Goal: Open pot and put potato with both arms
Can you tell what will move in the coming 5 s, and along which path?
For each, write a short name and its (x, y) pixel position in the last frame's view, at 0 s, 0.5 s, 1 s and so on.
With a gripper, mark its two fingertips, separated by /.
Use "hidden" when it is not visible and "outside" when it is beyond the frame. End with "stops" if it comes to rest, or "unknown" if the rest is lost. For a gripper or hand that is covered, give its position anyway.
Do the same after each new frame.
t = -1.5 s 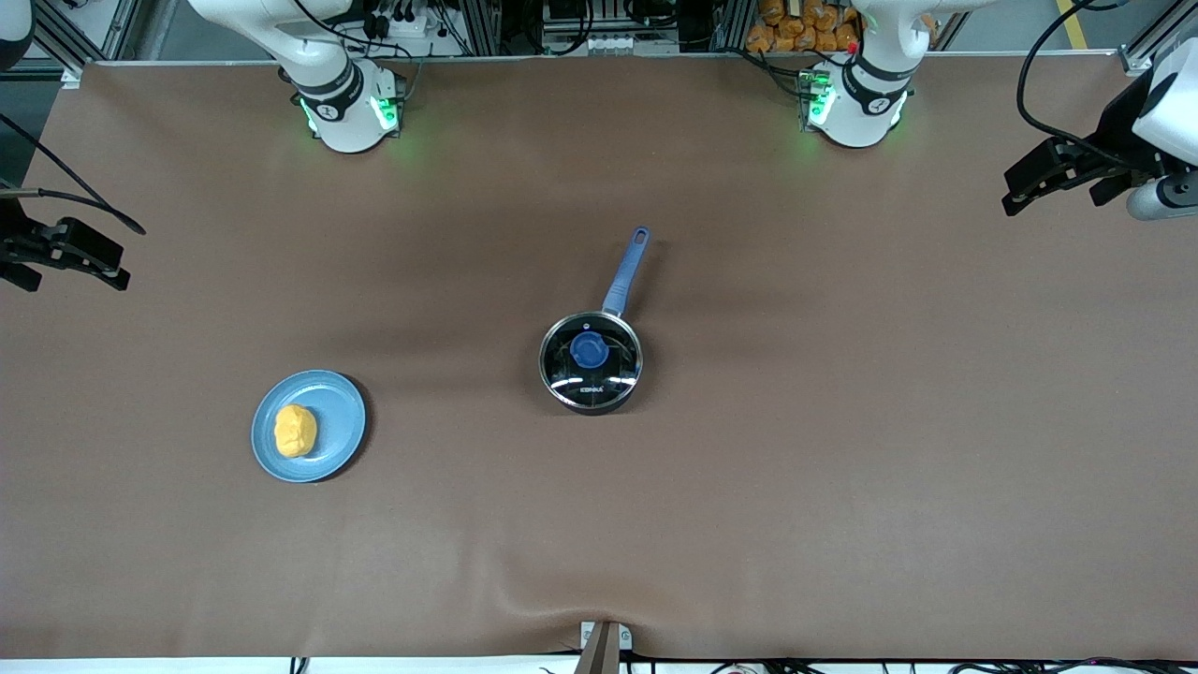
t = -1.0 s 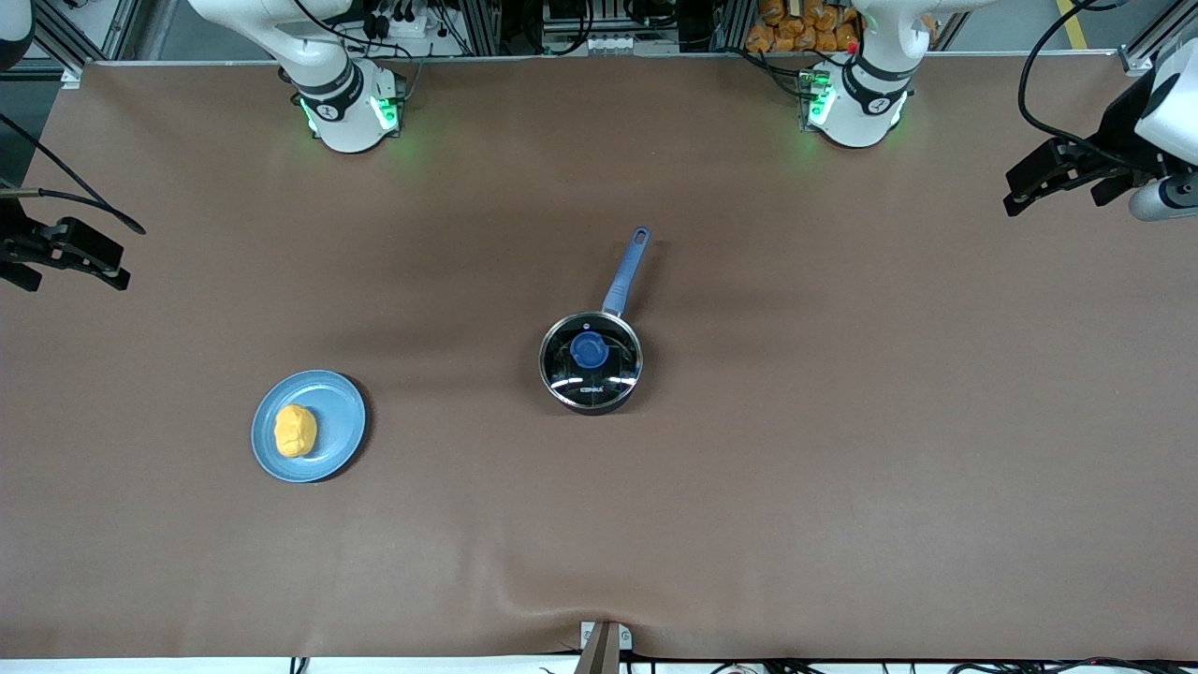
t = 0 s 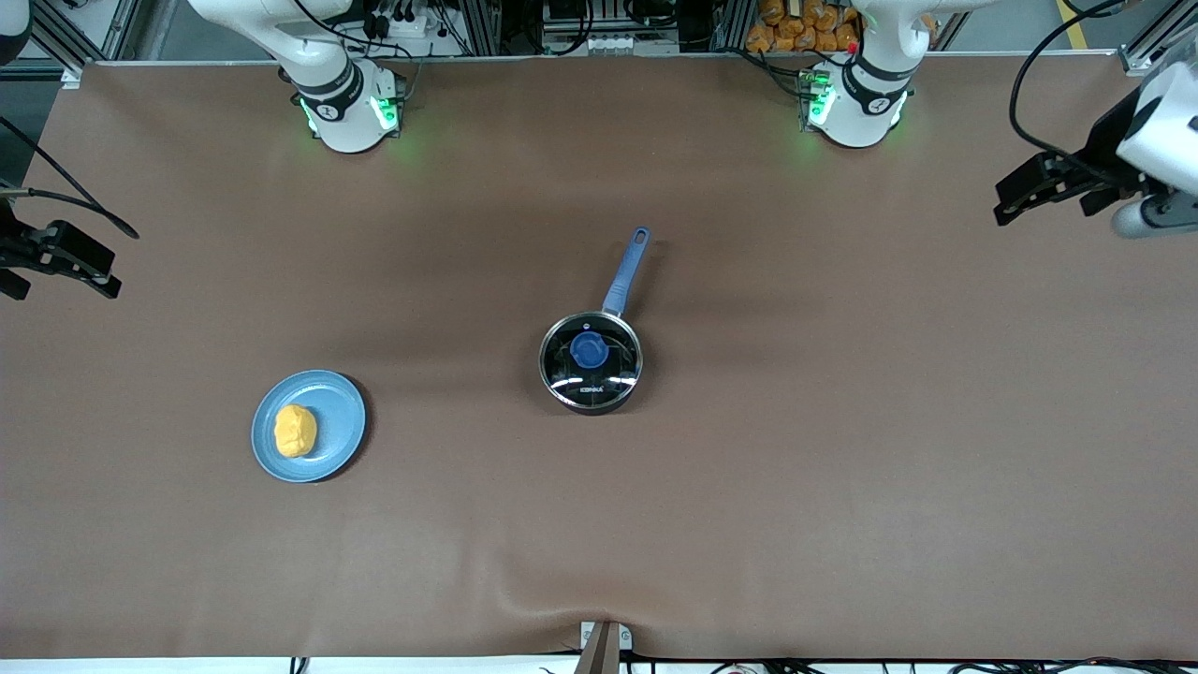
yellow potato: (296, 431) (296, 431) (296, 431) (296, 431) (296, 431) (296, 431) (296, 431) (296, 435) (290, 437) (271, 437) (297, 428)
glass lid with blue knob: (592, 361) (592, 361) (592, 361) (592, 361) (592, 361) (592, 361) (592, 361) (592, 361) (594, 364) (622, 378) (739, 393)
robot's left gripper: (998, 220)/(1077, 210) (860, 272)/(932, 260) (720, 333)/(778, 306) (633, 364)/(683, 333) (602, 367)/(648, 337) (579, 376)/(624, 347) (569, 369)/(614, 342) (568, 367)/(612, 340) (573, 361)/(601, 345) (593, 385)/(622, 366) (718, 394)/(750, 372)
robot's right gripper: (31, 293)/(115, 292) (44, 294)/(128, 291) (97, 327)/(173, 321) (179, 382)/(242, 379) (238, 407)/(292, 405) (250, 430)/(303, 427) (255, 435)/(305, 432) (276, 433)/(316, 430) (283, 434)/(310, 432) (260, 431)/(289, 428) (270, 429)/(300, 426)

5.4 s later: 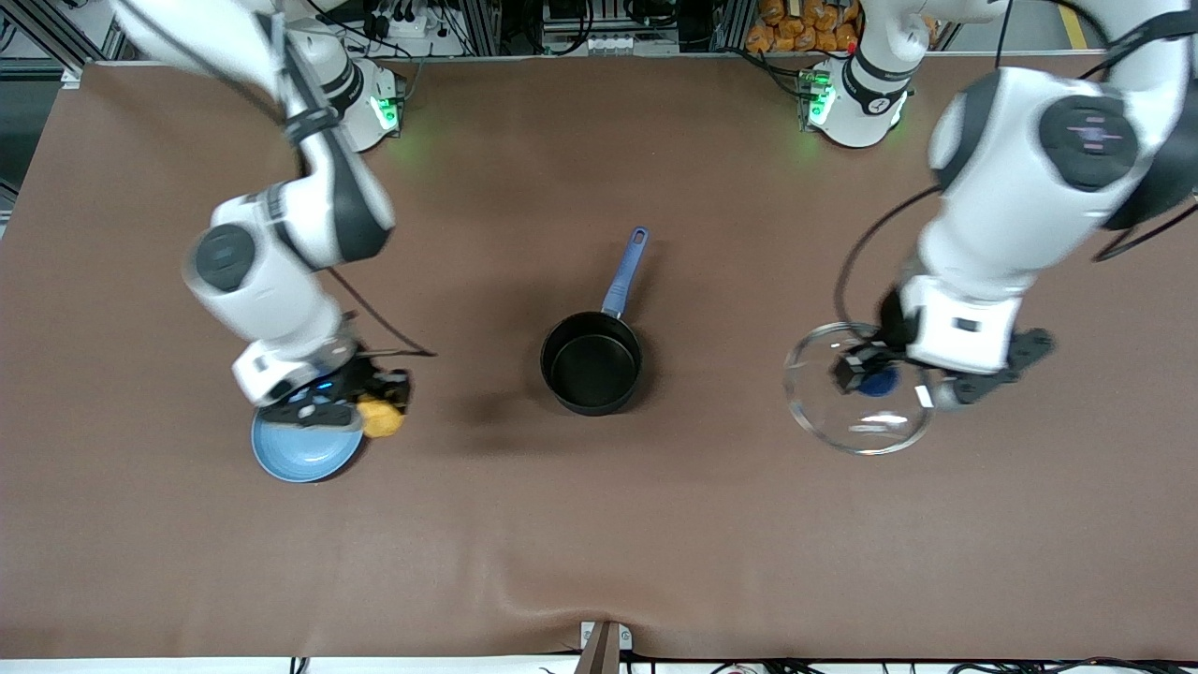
yellow potato: (378, 414) (497, 384) (560, 373) (587, 372) stops
glass lid with blue knob: (859, 388) (939, 374) (964, 361) (953, 359) (931, 367) (917, 372) (909, 379) stops
robot's left gripper: (840, 389)/(874, 368) (937, 375)/(971, 358) (970, 359)/(1003, 347) (944, 357)/(974, 347) (923, 366)/(952, 358) (907, 370)/(936, 363) (904, 376)/(933, 370) (919, 379)/(970, 370) (1014, 334)/(1078, 324) (1065, 285)/(1138, 274) (1068, 243)/(1143, 232)
robot's right gripper: (366, 409)/(397, 410) (488, 372)/(520, 376) (547, 371)/(577, 371) (577, 368)/(606, 366) (578, 375)/(605, 374) (574, 377)/(609, 375) (575, 383)/(610, 381) (535, 355)/(574, 356) (359, 306)/(407, 307) (150, 273)/(204, 269) (75, 273)/(150, 272)

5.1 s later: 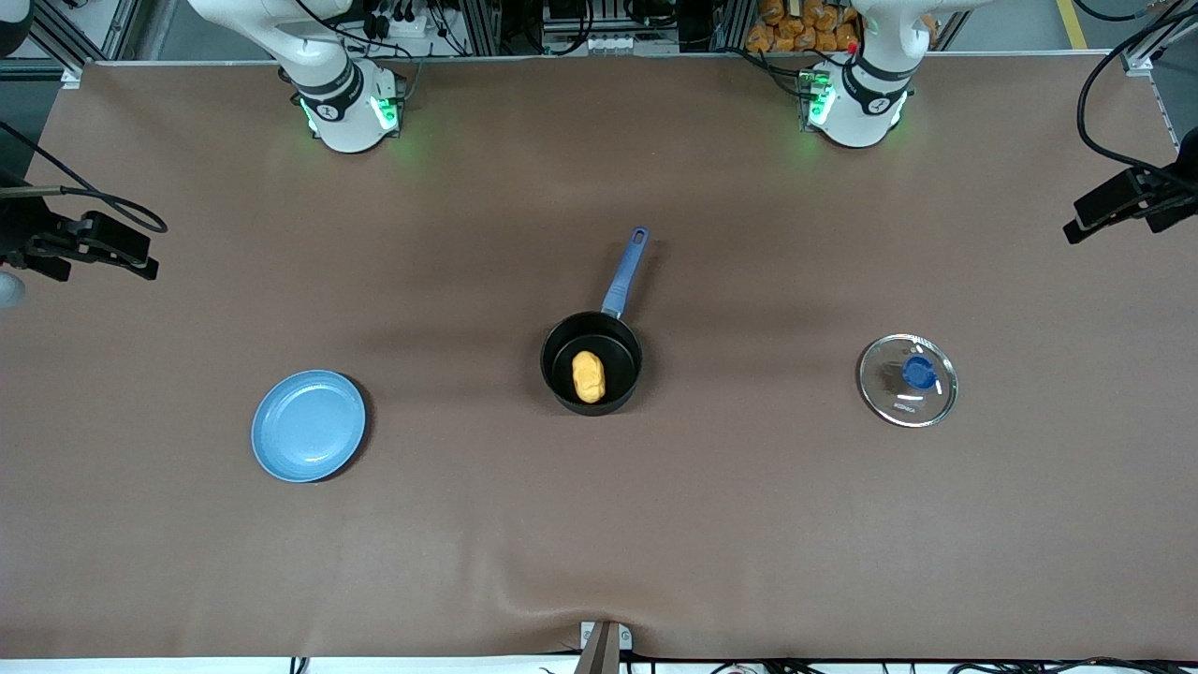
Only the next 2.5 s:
robot's left gripper: (1071, 238)/(1146, 226) (1072, 218)/(1148, 206) (1070, 199)/(1145, 185) (1010, 195)/(1088, 186) stops
robot's right gripper: (73, 273)/(153, 272) (60, 285)/(138, 284) (93, 251)/(166, 249) (81, 250)/(158, 248) (51, 245)/(133, 244) (47, 247)/(131, 246)

